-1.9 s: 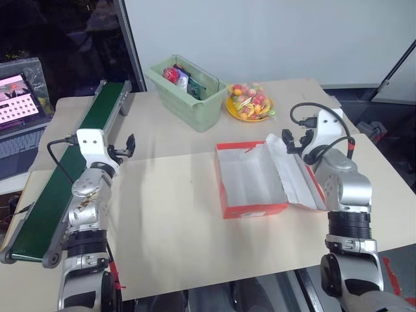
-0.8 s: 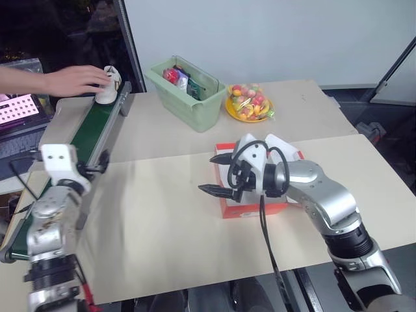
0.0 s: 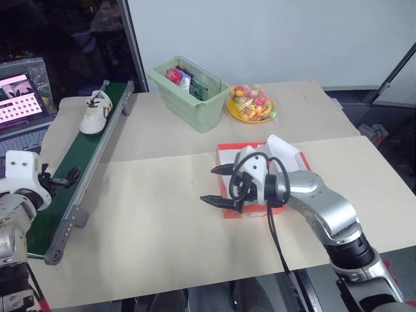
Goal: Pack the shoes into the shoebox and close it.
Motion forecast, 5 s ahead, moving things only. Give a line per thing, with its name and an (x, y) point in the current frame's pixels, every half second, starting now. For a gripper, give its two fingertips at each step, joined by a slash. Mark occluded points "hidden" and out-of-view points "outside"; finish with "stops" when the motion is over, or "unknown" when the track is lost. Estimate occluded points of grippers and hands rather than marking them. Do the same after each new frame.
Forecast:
white sneaker with brown markings: (96, 112) (82, 135) (69, 159) (69, 168) (69, 155) (58, 127) (167, 125) (206, 131) stops
left gripper: (43, 166)/(79, 167) (46, 162)/(82, 163) (47, 169)/(82, 172) (56, 171)/(81, 174) (57, 160)/(77, 161) (47, 134)/(68, 135) (157, 134)/(172, 136) (197, 140)/(211, 142) (197, 140)/(211, 142) (196, 139)/(210, 142) (197, 134)/(217, 146)
right gripper: (200, 198)/(211, 171) (200, 197)/(211, 170) (200, 195)/(212, 169) (201, 192)/(213, 166) (206, 177)/(220, 157) (216, 144)/(234, 137) (215, 125)/(223, 120) (213, 121)/(212, 112) (212, 118)/(211, 112) (212, 120)/(211, 116) (218, 115)/(217, 110)

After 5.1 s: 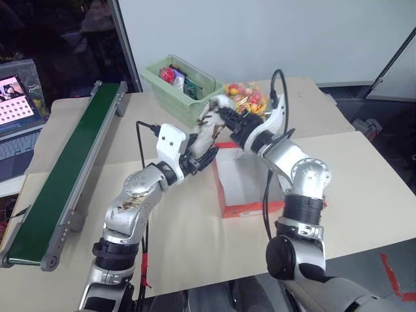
white sneaker with brown markings: (209, 128) (238, 142) (256, 163) (259, 175) (261, 182) (261, 181) (246, 191) stops
white sneaker with brown markings: hidden hidden hidden hidden hidden hidden hidden hidden (114, 86) (110, 94) (100, 111)
orange shoebox with hinged lid: (251, 179) (253, 179) (255, 179) (255, 183) (256, 185) (261, 183) (256, 186) stops
left gripper: (198, 133)/(218, 147) (205, 144)/(225, 156) (214, 157)/(232, 170) (207, 165)/(219, 185) (205, 176)/(213, 200) (205, 176)/(213, 201) (170, 159)/(187, 174) (104, 137)/(136, 138) (70, 144)/(104, 144) (57, 146)/(90, 145) (60, 148)/(93, 147)
right gripper: (219, 113)/(219, 109) (240, 123)/(241, 119) (250, 142)/(251, 138) (251, 158)/(251, 154) (250, 170)/(251, 166) (243, 167)/(244, 163) (230, 146)/(242, 135) (221, 157)/(239, 142) (218, 160)/(230, 155) (219, 160)/(229, 160) (221, 158)/(230, 159)

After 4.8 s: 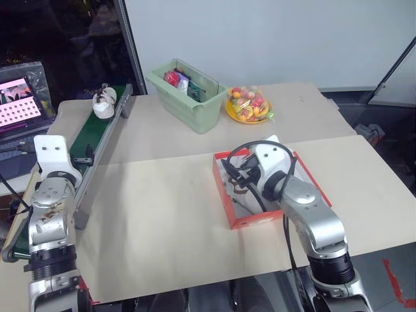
white sneaker with brown markings: (105, 103) (94, 123) (83, 146) (81, 158) (88, 146) (122, 136) (172, 135) (202, 132) (203, 130) (203, 129) (203, 125)
left gripper: (57, 145)/(90, 144) (64, 153)/(98, 152) (65, 161)/(97, 162) (68, 165)/(93, 166) (76, 156)/(97, 158) (108, 148)/(129, 151) (156, 145)/(175, 150) (185, 142)/(203, 148) (186, 140)/(203, 145) (186, 138)/(203, 143) (183, 135)/(211, 148)
right gripper: (221, 159)/(231, 159) (220, 157)/(230, 158) (208, 175)/(224, 160) (199, 194)/(215, 168) (200, 178)/(216, 158) (207, 155)/(219, 138) (217, 141)/(218, 121) (222, 131)/(217, 110) (221, 129)/(217, 116) (220, 127)/(217, 120) (220, 123)/(218, 116)

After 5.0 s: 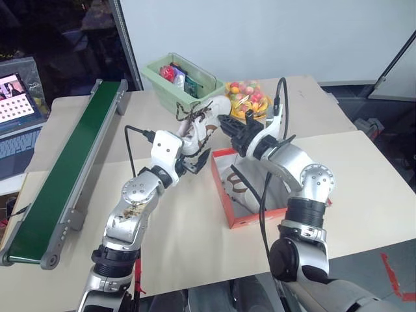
white sneaker with brown markings: (242, 190) (242, 190) (246, 191) (245, 192) (239, 191) (233, 189) (232, 189) (229, 187) (228, 187) (230, 187) (232, 187)
white sneaker with brown markings: (203, 125) (248, 99) (252, 154) (246, 178) (237, 187) (231, 184) (232, 179) (227, 177) (227, 178) (230, 173) (233, 173)
orange shoebox with hinged lid: (253, 185) (253, 185) (256, 186) (256, 186) (249, 185) (243, 182) (241, 181) (237, 180) (237, 180) (239, 179) (241, 180)
left gripper: (183, 135)/(211, 148) (188, 138)/(213, 155) (183, 155)/(202, 177) (188, 159)/(206, 183) (194, 169)/(208, 195) (197, 173)/(210, 201) (198, 169)/(211, 197) (198, 168)/(211, 193) (197, 167)/(211, 193) (197, 166)/(211, 192) (196, 173)/(210, 199)
right gripper: (220, 123)/(218, 116) (265, 101)/(264, 93) (258, 138)/(262, 133) (249, 162)/(253, 157) (232, 173)/(237, 168) (221, 172)/(227, 167) (217, 173)/(224, 167) (210, 174)/(217, 166) (208, 178)/(216, 164) (211, 175)/(224, 159) (269, 194)/(276, 189)

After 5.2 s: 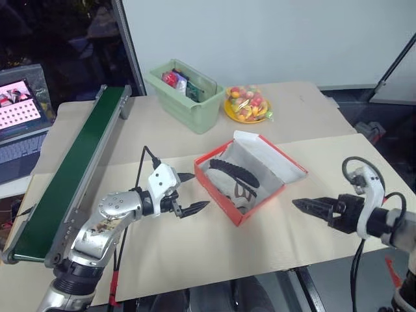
white sneaker with brown markings: (233, 187) (235, 189) (233, 187) (228, 190) (222, 193) (223, 189) (229, 187) (234, 187) (226, 185) (228, 186) (231, 177)
white sneaker with brown markings: (234, 174) (237, 175) (235, 174) (232, 175) (229, 177) (231, 174) (236, 173) (244, 173) (234, 172) (237, 173) (231, 161)
orange shoebox with hinged lid: (242, 180) (244, 181) (243, 180) (240, 179) (236, 179) (239, 180) (243, 180) (250, 181) (240, 179) (243, 180) (240, 164)
left gripper: (196, 175)/(210, 201) (200, 174)/(214, 200) (198, 172)/(213, 198) (197, 172)/(212, 197) (195, 171)/(210, 196) (194, 170)/(209, 196) (195, 167)/(211, 193) (195, 167)/(209, 193) (199, 169)/(213, 196) stops
right gripper: (292, 201)/(296, 200) (225, 160)/(241, 151) (233, 181)/(236, 166) (216, 182)/(222, 171) (200, 182)/(208, 176) (197, 175)/(206, 172) (223, 168)/(228, 163) (282, 191)/(287, 188) (298, 228)/(302, 234) (292, 196)/(298, 194) (286, 160)/(294, 154)

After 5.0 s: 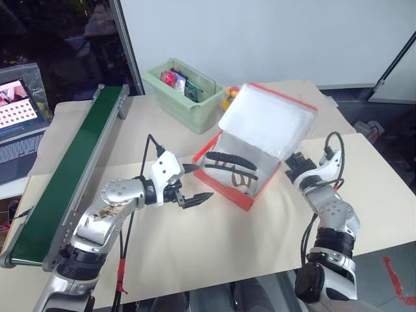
white sneaker with brown markings: (231, 177) (228, 173) (228, 173) (206, 162) (209, 162) (201, 162) (194, 162) (188, 161) (186, 154) (187, 167) (184, 168)
white sneaker with brown markings: (231, 161) (226, 157) (226, 157) (210, 150) (213, 150) (205, 150) (200, 149) (196, 149) (196, 147) (198, 155) (195, 155)
orange shoebox with hinged lid: (240, 164) (233, 162) (233, 162) (218, 155) (222, 155) (213, 155) (207, 153) (202, 151) (203, 146) (200, 153) (196, 158)
left gripper: (200, 167)/(214, 193) (199, 166)/(213, 192) (195, 163)/(210, 189) (195, 162)/(209, 189) (199, 159)/(213, 187) (197, 159)/(211, 186) (196, 159)/(210, 186) (194, 159)/(209, 185) (196, 157)/(210, 183) (196, 156)/(209, 183) (183, 153)/(198, 181)
right gripper: (286, 160)/(294, 154) (269, 130)/(274, 130) (296, 174)/(299, 181) (232, 175)/(235, 179) (237, 178)/(242, 177) (257, 165)/(261, 162) (245, 161)/(249, 158) (233, 157)/(237, 154) (233, 148)/(237, 146) (236, 144)/(240, 138) (222, 138)/(228, 137)

